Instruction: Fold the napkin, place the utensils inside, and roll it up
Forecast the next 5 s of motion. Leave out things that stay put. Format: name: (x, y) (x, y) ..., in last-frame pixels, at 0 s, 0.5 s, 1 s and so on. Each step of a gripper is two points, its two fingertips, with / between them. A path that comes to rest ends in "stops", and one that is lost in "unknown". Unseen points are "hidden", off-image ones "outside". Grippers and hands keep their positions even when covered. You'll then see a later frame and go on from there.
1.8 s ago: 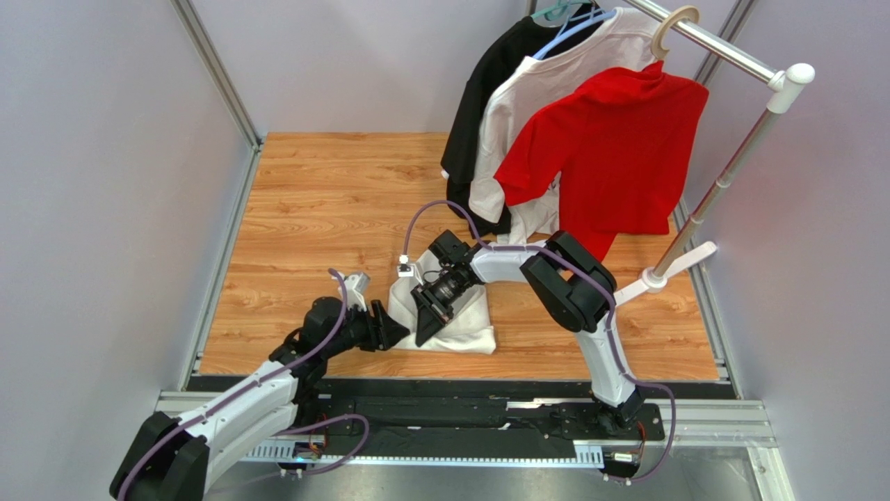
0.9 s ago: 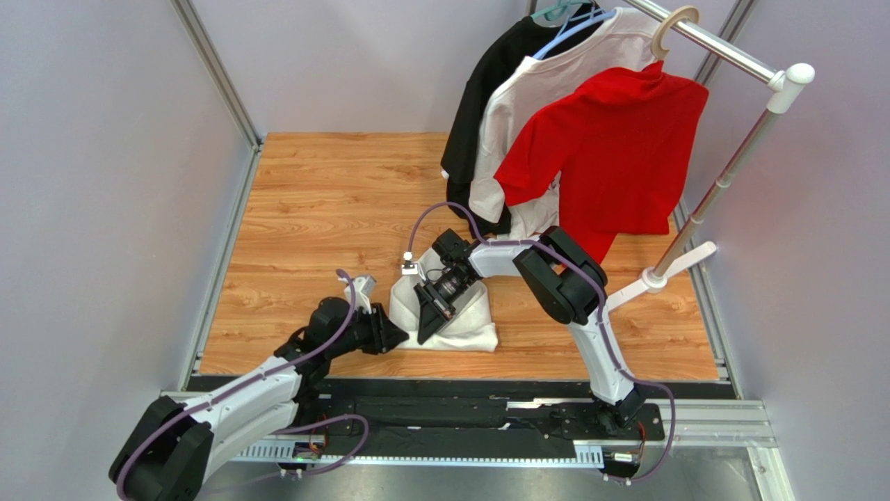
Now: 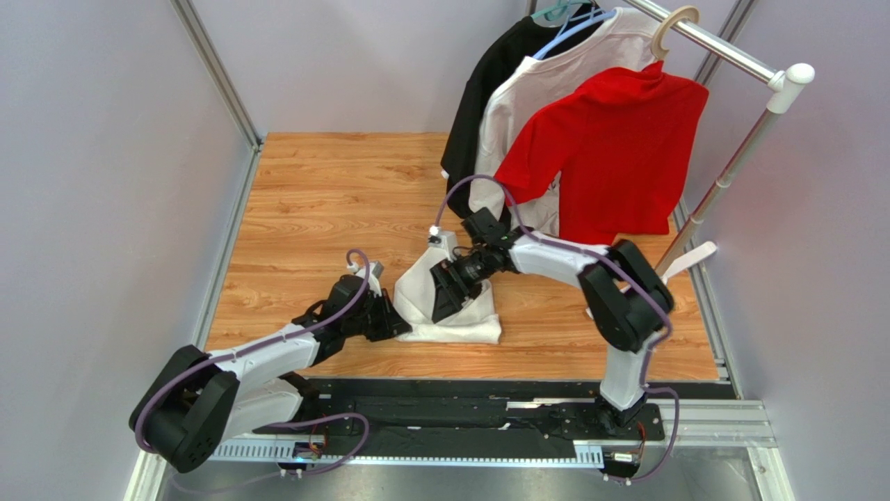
robot's right gripper: (434, 320)/(447, 308) (466, 329)/(483, 310) (465, 338)/(481, 320) (472, 346)/(491, 331) (486, 341)/(487, 341) (483, 340)/(483, 340) (473, 339)/(492, 335) (482, 337)/(509, 328) (490, 330)/(502, 326) (492, 326)/(492, 326) (484, 321)/(505, 310)

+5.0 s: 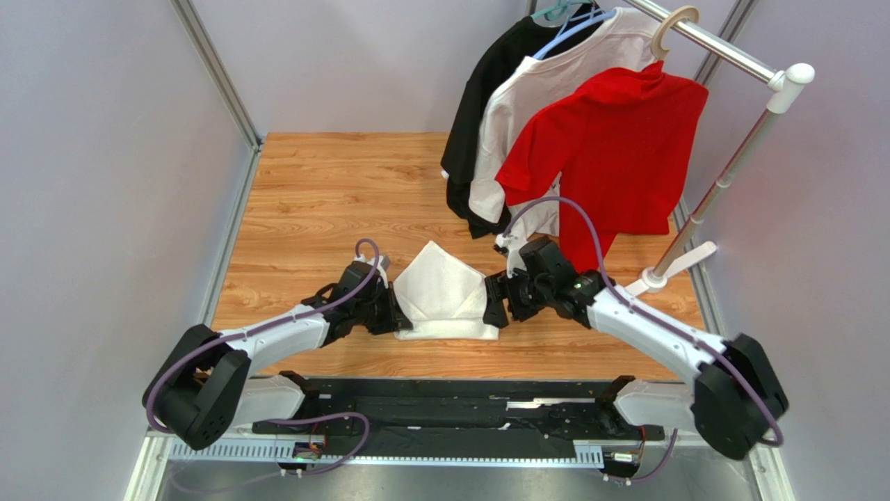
white cloth napkin: (444, 298) (442, 299) (440, 299) (439, 299) (437, 298) (434, 298) (431, 299) (426, 315) (429, 321) (441, 324) (446, 324)
robot's left gripper: (409, 326)/(409, 326) (406, 330)/(406, 330) (406, 330)/(406, 330) (407, 330)/(407, 330) (407, 330)/(407, 330) (406, 329)/(406, 329) (374, 333)/(394, 330) (368, 340)/(392, 335) (379, 341)/(395, 336) (397, 323)/(414, 321) (383, 319)/(403, 318)
robot's right gripper: (484, 321)/(505, 310) (440, 356)/(453, 331) (432, 358)/(441, 332) (432, 349)/(440, 324) (429, 347)/(436, 322) (428, 338)/(432, 324) (424, 340)/(427, 330) (420, 355)/(423, 347) (421, 355)/(424, 349) (429, 354)/(433, 351) (430, 352)/(433, 350)

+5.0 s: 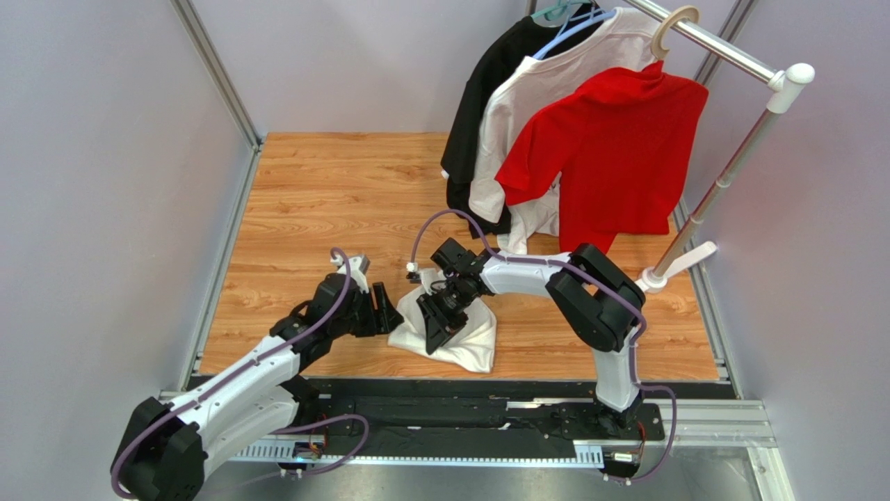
white cloth napkin: (446, 324) (446, 325) (448, 327) (450, 325) (450, 320) (449, 320) (449, 320) (440, 324) (429, 329) stops
robot's left gripper: (383, 319)/(403, 318) (390, 327)/(405, 325) (400, 328)/(400, 328) (399, 328)/(399, 328) (401, 326)/(401, 326) (401, 326)/(401, 326) (401, 325)/(401, 325) (385, 326)/(399, 324) (372, 319)/(394, 316) (365, 326)/(385, 322) (370, 333)/(385, 329)
robot's right gripper: (430, 352)/(433, 350) (430, 350)/(433, 349) (431, 349)/(434, 349) (432, 339)/(450, 331) (461, 355)/(480, 335) (466, 365)/(479, 349) (473, 358)/(475, 357) (461, 356)/(462, 355) (453, 359)/(454, 358) stops

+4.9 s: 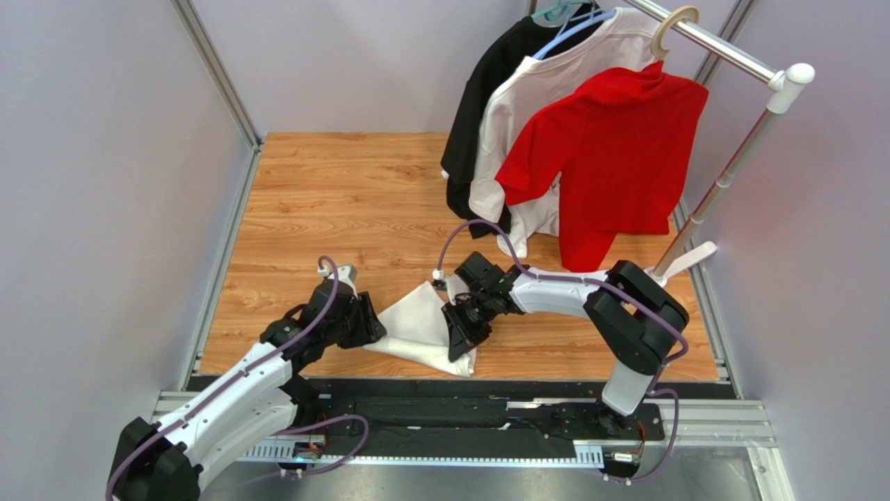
robot's left gripper: (370, 334)/(385, 330) (371, 330)/(386, 327) (376, 335)/(376, 335) (377, 331)/(377, 331) (378, 329)/(378, 329) (379, 328)/(379, 328) (380, 327)/(380, 327) (381, 326)/(381, 326) (370, 310)/(389, 308) (350, 311)/(376, 305) (362, 316)/(384, 312)
robot's right gripper: (452, 359)/(453, 359) (452, 359)/(453, 359) (452, 359)/(453, 359) (459, 351)/(478, 341) (427, 349)/(441, 324) (414, 364)/(421, 339) (416, 359)/(423, 335) (419, 338)/(423, 328) (421, 332)/(421, 332) (425, 337)/(425, 337) (428, 335)/(429, 335)

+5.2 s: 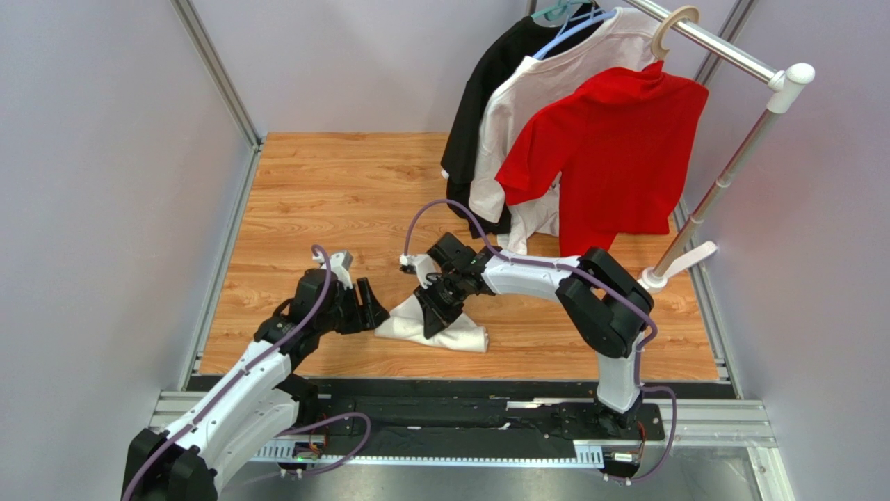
robot's left gripper: (367, 317)/(388, 313) (375, 316)/(394, 312) (389, 317)/(389, 317) (390, 312)/(390, 312) (390, 312)/(390, 312) (391, 311)/(391, 311) (380, 303)/(396, 301) (369, 304)/(387, 302) (371, 307)/(388, 304) (382, 308)/(382, 308) (388, 305)/(388, 305)
robot's right gripper: (428, 335)/(429, 334) (429, 333)/(429, 333) (428, 333)/(431, 331) (444, 325)/(461, 312) (444, 337)/(458, 316) (442, 334)/(448, 323) (437, 332)/(437, 331) (438, 327)/(438, 326) (440, 322)/(440, 322) (441, 320)/(446, 319) (449, 308)/(465, 302)

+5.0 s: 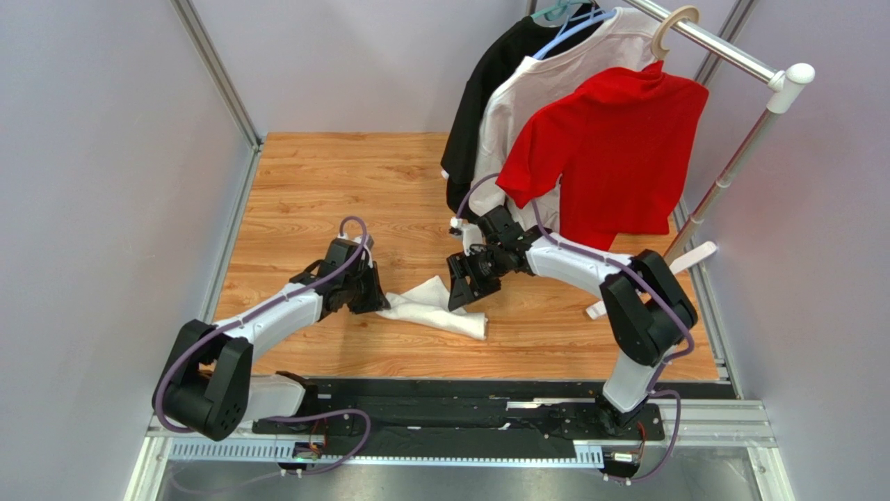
robot's left gripper: (388, 305)/(388, 305) (392, 303)/(392, 303) (392, 303)/(392, 303) (382, 299)/(396, 297) (367, 300)/(385, 297) (371, 295)/(387, 293) (376, 295)/(389, 294) (388, 294)/(388, 294) stops
robot's right gripper: (449, 308)/(465, 302) (433, 334)/(446, 313) (435, 330)/(445, 310) (439, 322)/(440, 320) (432, 325)/(433, 324) (432, 327)/(433, 327) (433, 326)/(433, 325) (432, 326)/(434, 325) (436, 321)/(453, 311) (417, 339)/(433, 313) (423, 336)/(435, 315)

